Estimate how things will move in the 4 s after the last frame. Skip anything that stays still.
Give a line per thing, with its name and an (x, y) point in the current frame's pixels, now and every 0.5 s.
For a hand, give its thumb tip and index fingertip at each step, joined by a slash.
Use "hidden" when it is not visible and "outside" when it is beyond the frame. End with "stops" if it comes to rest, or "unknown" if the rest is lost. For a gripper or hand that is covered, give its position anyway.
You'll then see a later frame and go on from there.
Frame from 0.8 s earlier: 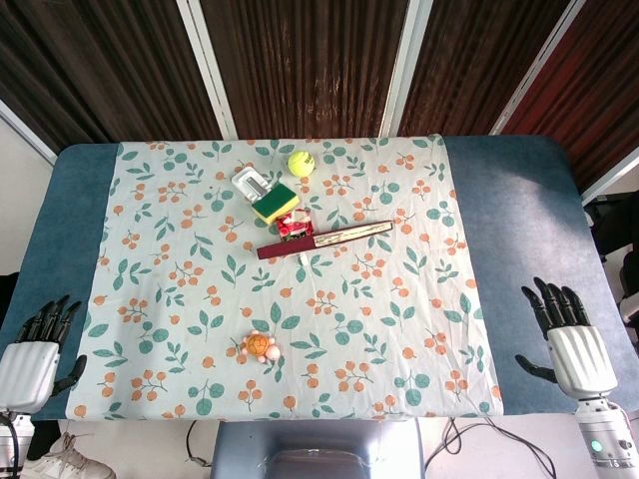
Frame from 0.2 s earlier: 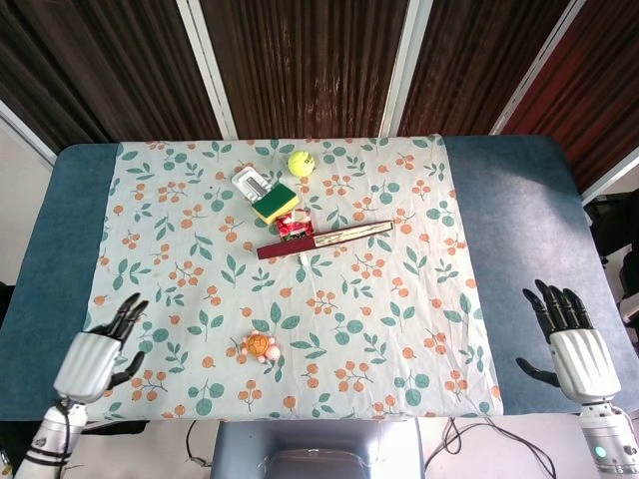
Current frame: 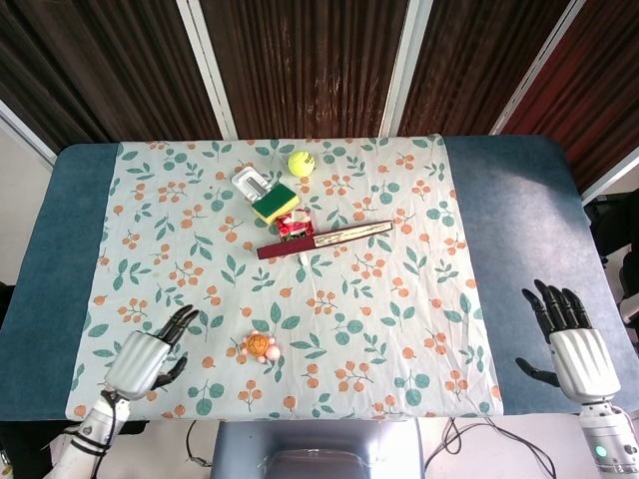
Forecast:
left robot hand: (185, 359)/(198, 312) (227, 361)/(248, 319) (246, 363)/(264, 333) (250, 351)/(263, 329) (248, 351)/(262, 324) (247, 351)/(261, 327) (247, 346)/(256, 326) (247, 345)/(259, 324) (204, 346)/(220, 311)
right robot hand: (517, 360)/(524, 290) (521, 359)/(531, 288) (527, 358)/(540, 287) (531, 357)/(547, 286) (531, 358)/(546, 287) (529, 358)/(544, 287) (531, 357)/(546, 287) (530, 357)/(545, 286) (524, 361)/(534, 291)

